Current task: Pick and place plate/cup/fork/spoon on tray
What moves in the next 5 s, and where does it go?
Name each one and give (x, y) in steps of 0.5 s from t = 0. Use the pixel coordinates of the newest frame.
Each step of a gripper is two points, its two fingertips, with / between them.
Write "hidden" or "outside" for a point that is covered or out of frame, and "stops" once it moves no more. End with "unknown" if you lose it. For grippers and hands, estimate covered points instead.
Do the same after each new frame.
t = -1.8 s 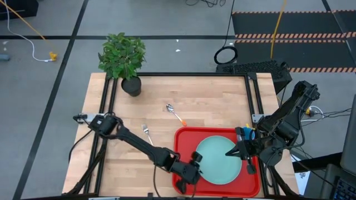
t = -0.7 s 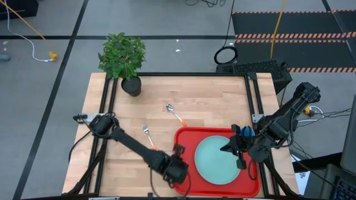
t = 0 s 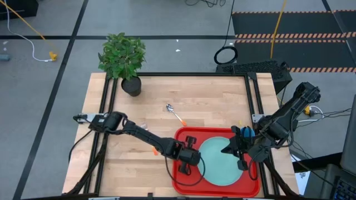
robot's left gripper: (195, 156)/(195, 156) (194, 155)/(194, 155) (159, 130)/(160, 130) (143, 137)/(147, 140) (148, 136)/(155, 137) (144, 139)/(149, 139) (141, 138)/(145, 138) (143, 135)/(147, 135) (141, 136)/(145, 136) (143, 136)/(146, 135) (145, 136)/(146, 136)
robot's right gripper: (221, 152)/(221, 152) (221, 152)/(221, 152) (221, 152)/(221, 152) (217, 150)/(217, 150) (219, 158)/(219, 158) (219, 162)/(219, 162) stops

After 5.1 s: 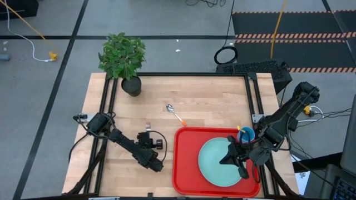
fork with orange handle: (149, 138) (166, 145) (182, 151) (196, 157) (194, 156) (192, 156) stops
robot's left gripper: (147, 137)/(147, 137) (157, 140)/(158, 140) (185, 149)/(185, 150) (198, 154)/(199, 155) (196, 150)/(197, 151) (193, 151)/(194, 151) (191, 154)/(192, 154) stops
robot's right gripper: (220, 163)/(220, 163) (220, 163)/(220, 163) (227, 168)/(227, 168) (235, 174)/(235, 174) stops

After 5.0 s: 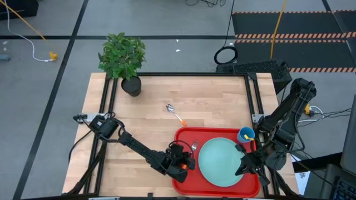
robot's left gripper: (189, 152)/(192, 153) (193, 158)/(196, 161) (189, 162)/(190, 166) (184, 163)/(184, 163) (183, 167)/(183, 168) (181, 166)/(181, 166) (184, 167)/(184, 167) (187, 169)/(187, 169) (190, 170)/(190, 170) stops
robot's right gripper: (236, 176)/(236, 176) (237, 176)/(237, 176) (237, 177)/(237, 177) (234, 174)/(234, 174) (229, 169)/(229, 169) stops

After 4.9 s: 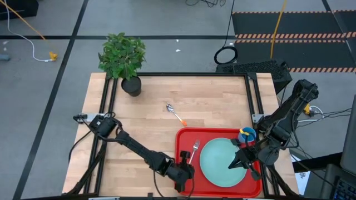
robot's left gripper: (194, 171)/(194, 171) (188, 169)/(188, 169) (190, 166)/(190, 166) (196, 172)/(196, 172) (191, 169)/(191, 169) (194, 171)/(194, 171) (193, 172)/(193, 172) (195, 170)/(195, 170) (198, 172)/(198, 172) (193, 151)/(193, 151) (185, 117)/(186, 118)

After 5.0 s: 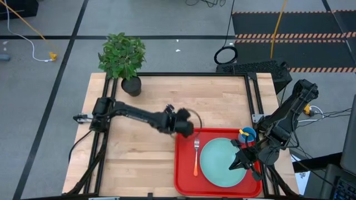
spoon with orange handle: (176, 114) hidden hidden (176, 114) (176, 114) (175, 113) (174, 112) (179, 130) (184, 147) (187, 159) (190, 157)
robot's left gripper: (185, 117)/(186, 118) (176, 109)/(181, 111) (174, 114)/(180, 114) (174, 112)/(177, 112) (174, 113)/(177, 114) (174, 107)/(176, 108) (176, 109)/(176, 109) (180, 119)/(180, 119) (186, 143)/(186, 143) (193, 155)/(193, 155) (193, 157)/(193, 157)
robot's right gripper: (229, 170)/(229, 170) (229, 169)/(229, 169) (227, 162)/(227, 162) (228, 161)/(228, 161) (228, 163)/(228, 163) (229, 164)/(229, 164) (229, 164)/(229, 164) (229, 164)/(229, 164) (229, 164)/(229, 164) (218, 157)/(217, 156) (201, 158)/(197, 149)

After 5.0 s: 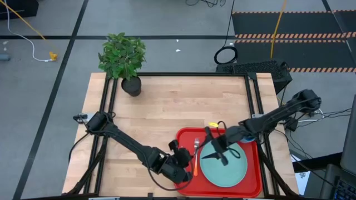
spoon with orange handle: (190, 157) (191, 159) (192, 162) (191, 164) stops
robot's left gripper: (193, 157)/(193, 157) (193, 160)/(193, 160) (193, 160)/(193, 161) (194, 161)/(196, 168) (192, 160)/(195, 168) (195, 160)/(197, 168) (197, 162)/(198, 166) (197, 164)/(198, 167) (196, 162)/(196, 165) (197, 164)/(197, 164) (196, 165)/(196, 166)
robot's right gripper: (201, 158)/(197, 149) (197, 159)/(193, 152) (197, 159)/(197, 158) (199, 161)/(199, 161) (203, 163)/(203, 163) (202, 163)/(202, 163) (203, 163)/(203, 163) (203, 163)/(203, 163) (202, 161)/(202, 161) (202, 162)/(202, 162) (205, 168)/(203, 166)

